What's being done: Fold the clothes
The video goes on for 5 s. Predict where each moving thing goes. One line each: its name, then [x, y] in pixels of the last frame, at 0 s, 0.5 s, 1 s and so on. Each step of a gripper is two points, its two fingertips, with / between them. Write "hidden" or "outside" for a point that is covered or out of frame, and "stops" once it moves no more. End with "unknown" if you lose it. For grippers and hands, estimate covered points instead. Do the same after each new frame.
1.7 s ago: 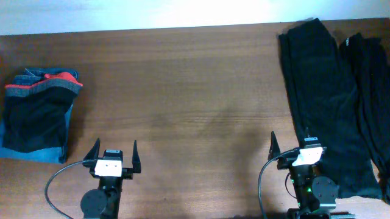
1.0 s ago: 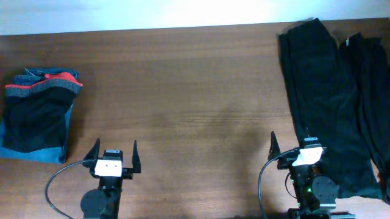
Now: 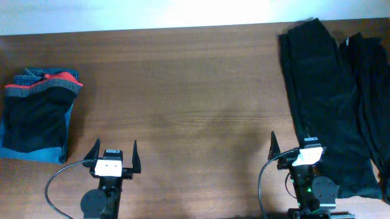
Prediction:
black pants: [330, 116] [330, 116] [330, 116] [330, 116] [330, 116] [330, 116] [330, 116] [321, 114] [277, 114] [233, 119] [233, 119]
robot's left gripper: [101, 140]/[135, 142] [101, 140]/[135, 142] [101, 140]/[135, 142] [90, 127]/[128, 130] [97, 110]/[133, 112] [105, 108]/[138, 110] [105, 105]/[138, 107] [105, 105]/[138, 107] [105, 102]/[137, 103] [105, 102]/[137, 103] [108, 94]/[139, 96]
robot's right gripper: [274, 133]/[306, 129] [274, 133]/[306, 129] [274, 133]/[305, 130] [285, 109]/[320, 107] [283, 69]/[316, 67] [284, 52]/[312, 48] [279, 67]/[305, 64] [290, 68]/[291, 68] [208, 90]/[208, 90] [182, 98]/[189, 89] [298, 76]/[328, 87]

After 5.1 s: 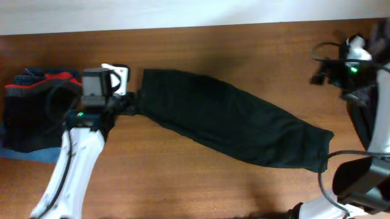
black pants: [233, 119] [233, 119] [232, 118] [232, 101] [210, 98] [188, 96] [171, 99] [172, 98] [174, 97] [172, 101] [163, 106]
robot's left gripper: [114, 93]/[144, 96] [127, 93]/[154, 96] [128, 94]/[155, 97] [122, 88]/[151, 92] [114, 95]/[144, 98] [96, 99]/[124, 100] [96, 102]/[124, 102] [100, 102]/[128, 102] [150, 94]/[172, 91] [165, 106]/[165, 106] [122, 119]/[135, 114]
robot's right gripper: [311, 82]/[339, 96] [315, 126]/[335, 146] [306, 136]/[318, 150] [313, 97]/[314, 98] [267, 71]/[269, 70] [202, 78]/[204, 77] [164, 86]/[178, 77] [181, 86]/[200, 75] [245, 80]/[271, 75] [247, 82]/[273, 77] [245, 83]/[270, 79]

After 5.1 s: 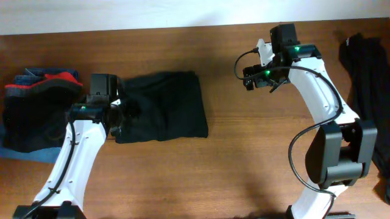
black pants: [161, 108] [161, 108] [159, 106] [153, 102] [150, 105] [147, 109] [145, 111] [144, 111] [145, 115] [162, 120] [178, 126]
robot's left gripper: [120, 118]/[133, 113] [130, 110]/[144, 105] [147, 111]/[147, 111] [134, 82]/[134, 82] [112, 99]/[113, 99] [102, 103]/[112, 101] [115, 104]/[115, 104] [120, 125]/[120, 125] [128, 135]/[128, 135] [182, 149]/[184, 148] [174, 126]/[176, 126]
robot's right gripper: [245, 83]/[270, 79] [242, 83]/[267, 79] [240, 88]/[261, 85] [226, 98]/[247, 92] [226, 97]/[248, 91] [209, 101]/[230, 95] [200, 107]/[221, 103] [202, 110]/[223, 105] [208, 113]/[230, 108] [212, 117]/[229, 112] [212, 117]/[230, 112]

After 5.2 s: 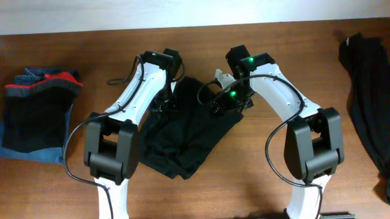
black pants: [185, 128] [185, 128] [185, 128] [191, 132] [192, 134] [194, 137] [197, 138] [190, 130] [138, 86] [94, 72] [56, 76]
robot's left gripper: [161, 117]/[170, 118] [143, 98]/[161, 99] [160, 114]/[178, 117] [172, 117]/[184, 120] [173, 119]/[185, 121] [180, 126]/[193, 132] [186, 135]/[186, 135] [177, 129]/[178, 130] [124, 89]/[126, 90] [83, 77]/[85, 78] [46, 81]/[49, 81]
robot's right gripper: [211, 117]/[231, 111] [213, 119]/[233, 114] [212, 119]/[233, 114] [212, 119]/[232, 112] [211, 121]/[229, 116] [209, 120]/[227, 114] [207, 116]/[226, 110] [215, 78]/[238, 71] [260, 50]/[289, 47] [262, 48]/[291, 46] [303, 37]/[339, 38]

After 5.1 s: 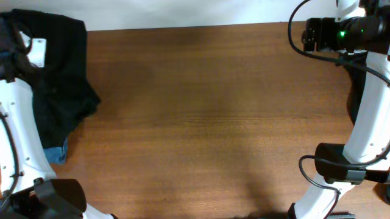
black pants: [49, 77] [42, 89] [35, 102] [35, 106] [35, 108] stops
robot's left gripper: [41, 83]/[44, 83] [24, 92]/[27, 92] outside/[12, 107] [0, 105]/[30, 90] [62, 105]/[62, 105] [68, 121]/[68, 121] [66, 70]/[88, 68] [105, 61]/[136, 68] [92, 96]/[129, 104] [93, 134]/[131, 143] [93, 134]/[131, 143]
robot's right gripper: [302, 38]/[338, 39] [302, 38]/[338, 39] [302, 38]/[338, 39] [300, 42]/[335, 42] [300, 42]/[335, 42] [300, 42]/[335, 42] [298, 35]/[335, 33] [284, 49]/[317, 49] [300, 105]/[339, 107] [294, 138]/[330, 140] [290, 135]/[325, 137]

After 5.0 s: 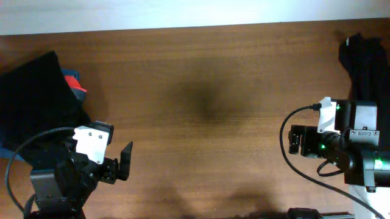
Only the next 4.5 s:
robot's left gripper: [93, 134]/[131, 143] [93, 134]/[131, 144] [94, 134]/[131, 144] [94, 134]/[131, 144] [94, 134]/[131, 144] [94, 134]/[131, 144] [89, 134]/[128, 142] [93, 131]/[131, 138] [95, 133]/[132, 137] [100, 138]/[135, 143]
robot's right gripper: [290, 135]/[325, 137] [296, 133]/[334, 134] [284, 126]/[320, 124] [274, 133]/[306, 129] stops

